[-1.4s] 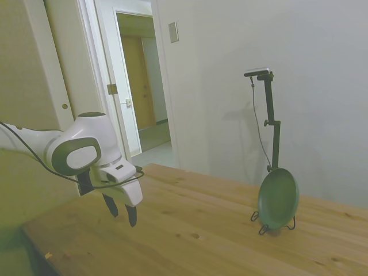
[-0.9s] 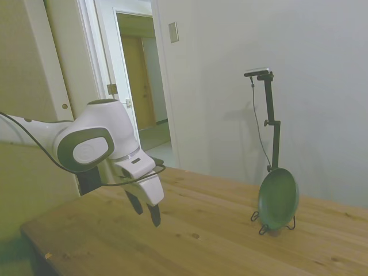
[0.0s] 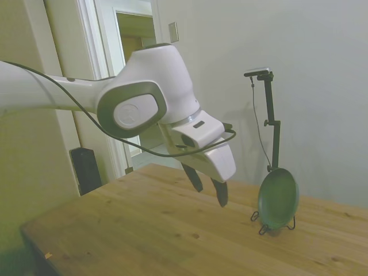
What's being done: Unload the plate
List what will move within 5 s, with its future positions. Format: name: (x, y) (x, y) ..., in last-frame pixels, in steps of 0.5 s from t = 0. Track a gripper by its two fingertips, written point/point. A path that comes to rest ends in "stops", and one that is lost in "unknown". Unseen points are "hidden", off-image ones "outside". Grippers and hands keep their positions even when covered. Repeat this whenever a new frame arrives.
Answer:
green plate: (278, 199) (278, 199) (278, 199) (278, 199) (278, 199) (278, 199) (278, 199) (278, 199) (278, 199) (279, 194) (278, 187)
gripper: (222, 203)/(201, 189) (285, 211)/(257, 197) (312, 205)/(281, 196) (321, 201)/(291, 191) (312, 196)/(285, 187) (315, 201)/(287, 191) (314, 202)/(286, 193) (310, 202)/(288, 194) (303, 198)/(296, 195) (300, 195)/(300, 195) (301, 187)/(301, 187)

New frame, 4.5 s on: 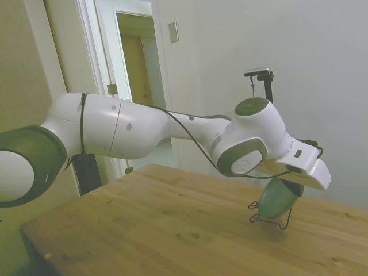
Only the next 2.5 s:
green plate: (279, 194) (278, 187) (244, 153) (189, 166) (205, 197) (206, 202)
gripper: (300, 195)/(300, 195) (301, 187)/(301, 187) (261, 150)/(261, 150) (209, 171)/(209, 171) (224, 203)/(224, 203) (225, 208)/(225, 208)

